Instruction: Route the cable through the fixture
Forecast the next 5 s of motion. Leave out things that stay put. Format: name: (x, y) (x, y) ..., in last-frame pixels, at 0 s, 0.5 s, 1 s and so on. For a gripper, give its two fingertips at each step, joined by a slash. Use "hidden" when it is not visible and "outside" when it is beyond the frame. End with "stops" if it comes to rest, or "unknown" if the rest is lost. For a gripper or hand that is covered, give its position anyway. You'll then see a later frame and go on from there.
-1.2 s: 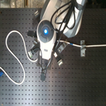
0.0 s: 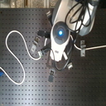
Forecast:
white cable: (41, 50) (42, 50) (42, 50) (42, 50) (41, 51) (40, 52) (40, 52) (40, 53) (40, 52) (41, 51) (41, 50)
robot's right gripper: (58, 43)/(58, 42) (60, 44)/(61, 42) (60, 43)/(60, 42) (63, 42)/(64, 42) (62, 45)/(63, 44) (59, 46)/(60, 46) (57, 49)/(58, 49) (57, 49)/(58, 49) (60, 45)/(61, 46) (61, 42)/(62, 43) (65, 38)/(66, 39)

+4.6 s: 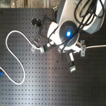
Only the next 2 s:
robot's right gripper: (62, 41)/(63, 42) (65, 38)/(66, 38) (67, 35)/(68, 35) (65, 35)/(66, 35) (61, 35)/(62, 35)

